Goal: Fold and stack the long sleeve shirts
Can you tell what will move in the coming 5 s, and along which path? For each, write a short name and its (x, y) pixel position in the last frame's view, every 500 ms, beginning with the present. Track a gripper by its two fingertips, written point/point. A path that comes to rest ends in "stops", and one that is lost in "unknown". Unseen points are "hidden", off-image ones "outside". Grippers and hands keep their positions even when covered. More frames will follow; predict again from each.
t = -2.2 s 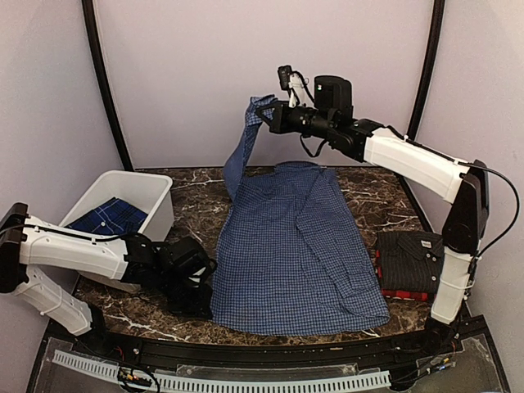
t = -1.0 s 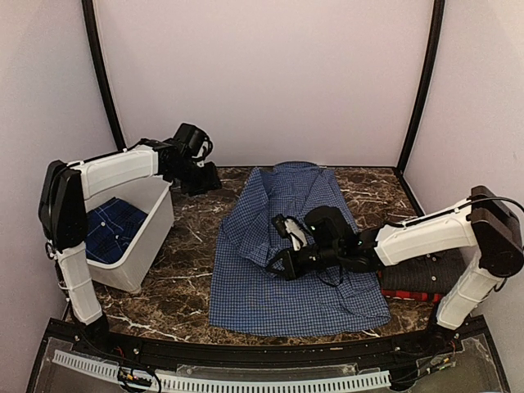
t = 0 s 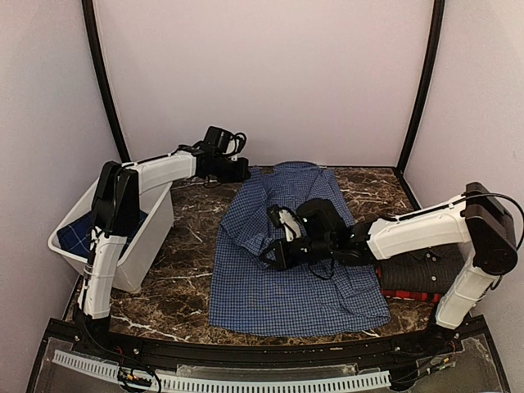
blue checked long sleeve shirt: (293, 259) (291, 258) (291, 257) (291, 257) (291, 257) (291, 256) (292, 255) (294, 253) (301, 251) (311, 248) (316, 249)
robot's left gripper: (250, 176)/(250, 176) (234, 169)/(234, 169) (224, 169)/(237, 167) (208, 187)/(222, 183) (210, 251)/(223, 249) (201, 301)/(211, 301) (208, 318)/(214, 318) (209, 310)/(210, 310) (243, 291)/(243, 291) (283, 298)/(284, 298) (299, 301)/(299, 301)
robot's right gripper: (260, 258)/(260, 258) (254, 246)/(254, 246) (257, 224)/(257, 224) (263, 198)/(263, 198) (262, 189)/(262, 189) (256, 175)/(256, 175) (251, 157)/(251, 157) (258, 134)/(258, 134) (296, 128)/(296, 128) (334, 123)/(334, 123) (347, 130)/(348, 130)

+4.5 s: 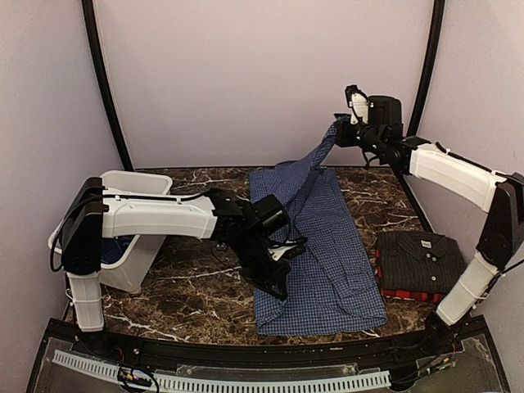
robot's left gripper: (284, 299)/(285, 299) (299, 302)/(299, 302) (302, 306)/(303, 306) (303, 310)/(303, 310) (305, 312)/(306, 312) (307, 312)/(310, 312) (310, 279)/(320, 280) (279, 204)/(286, 201) (273, 203)/(279, 201) (262, 196)/(268, 193) (262, 169)/(268, 165)
robot's right gripper: (336, 124)/(336, 124) (348, 130)/(348, 130) (353, 126)/(354, 126) (356, 125)/(356, 125) (358, 127)/(358, 127) (359, 127)/(360, 127) (348, 139)/(348, 139) (335, 166)/(335, 166) (312, 197)/(312, 197) (310, 210)/(310, 210) (301, 214)/(302, 213)

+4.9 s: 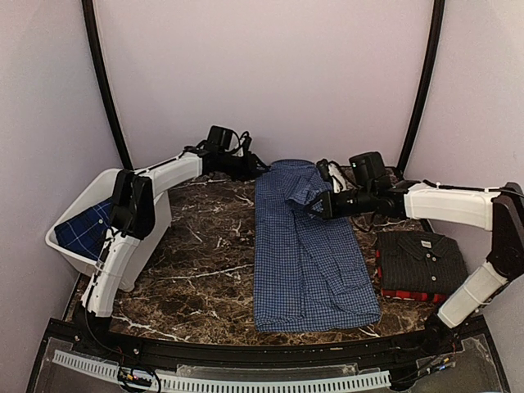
robot's left gripper: (263, 175)/(269, 172) (253, 167)/(260, 163) (243, 191)/(250, 186) (254, 207)/(261, 204) (256, 228)/(263, 225) (265, 236)/(272, 234) (274, 225)/(274, 224) (275, 213)/(276, 213) (273, 214)/(273, 214) (266, 213)/(276, 210) (256, 215)/(265, 213)
robot's right gripper: (305, 209)/(306, 209) (288, 262)/(288, 262) (287, 273)/(287, 273) (296, 254)/(296, 254) (297, 271)/(298, 271) (297, 269)/(297, 269) (299, 267)/(299, 267) (299, 265)/(299, 265) (296, 270)/(304, 265) (313, 236)/(323, 235) (287, 197)/(295, 199)

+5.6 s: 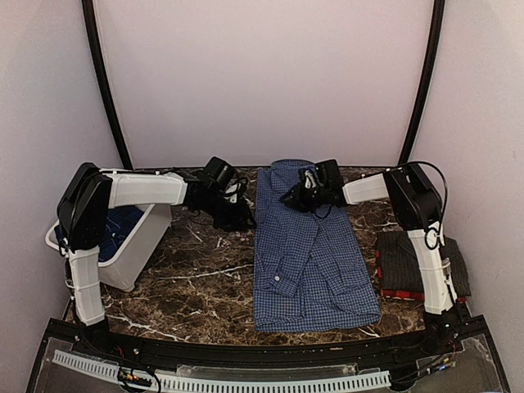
robot's left gripper: (248, 230)/(257, 227) (253, 251)/(261, 249) (264, 252)/(272, 251) (269, 255)/(276, 254) (271, 266)/(279, 265) (271, 267)/(279, 266) (276, 256)/(284, 255) (266, 247)/(273, 246) (250, 241)/(258, 240) (256, 239)/(263, 238) (261, 239)/(261, 239)
robot's right gripper: (281, 199)/(286, 203) (287, 194)/(292, 198) (280, 176)/(283, 180) (276, 178)/(278, 182) (284, 174)/(286, 177) (288, 169)/(290, 173) (303, 203)/(304, 205) (310, 221)/(311, 222) (312, 218)/(315, 221) (324, 178)/(329, 181) (334, 156)/(343, 158)

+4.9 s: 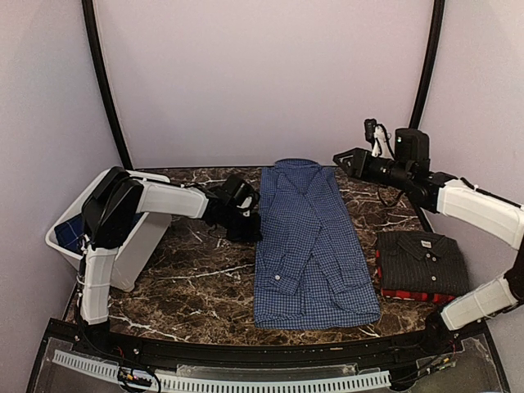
blue checked long sleeve shirt: (310, 251) (301, 253) (289, 256) (276, 259) (273, 260) (273, 260) (273, 260) (273, 260) (273, 260) (267, 263) (266, 265)
robot's left gripper: (261, 239)/(262, 239) (249, 239)/(249, 239) (227, 243)/(227, 243) (218, 243)/(228, 241) (213, 264)/(223, 262) (220, 290)/(230, 289) (214, 294)/(223, 293) (214, 293)/(222, 292) (212, 294)/(221, 294) (213, 295)/(221, 294) (211, 290)/(221, 290)
robot's right gripper: (334, 159)/(342, 161) (328, 159)/(342, 161) (306, 171)/(333, 170) (328, 183)/(357, 183) (320, 242)/(344, 243) (309, 296)/(330, 292) (313, 308)/(323, 306) (287, 319)/(296, 315) (292, 316)/(292, 316) (279, 318)/(279, 318) (279, 318)/(290, 311)

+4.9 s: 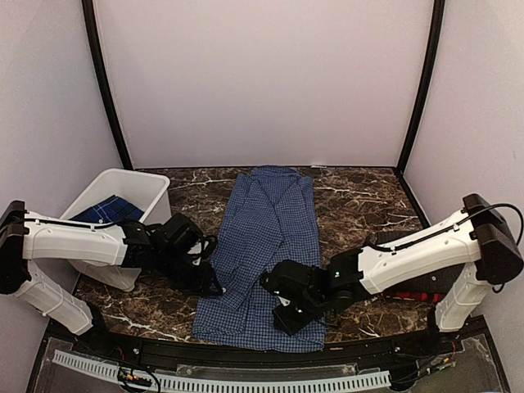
blue checked long sleeve shirt: (266, 265) (266, 265) (267, 266) (272, 267) (272, 267) (272, 267) (273, 267) (272, 263) (270, 252) (271, 233) (270, 221)
robot's left gripper: (212, 294)/(222, 293) (200, 281)/(211, 280) (201, 297)/(211, 296) (217, 307)/(223, 306) (208, 302)/(220, 299) (216, 304)/(221, 302) (221, 306)/(221, 305) (222, 290)/(223, 290) (226, 273)/(227, 273) (233, 241)/(233, 241) (232, 234)/(232, 233)
robot's right gripper: (275, 325)/(283, 320) (304, 301)/(316, 300) (319, 304)/(330, 307) (325, 300)/(336, 305) (327, 304)/(337, 308) (326, 303)/(334, 307) (328, 304)/(328, 304) (325, 289)/(325, 289) (319, 272)/(319, 272) (312, 241)/(312, 241) (313, 224)/(313, 224)

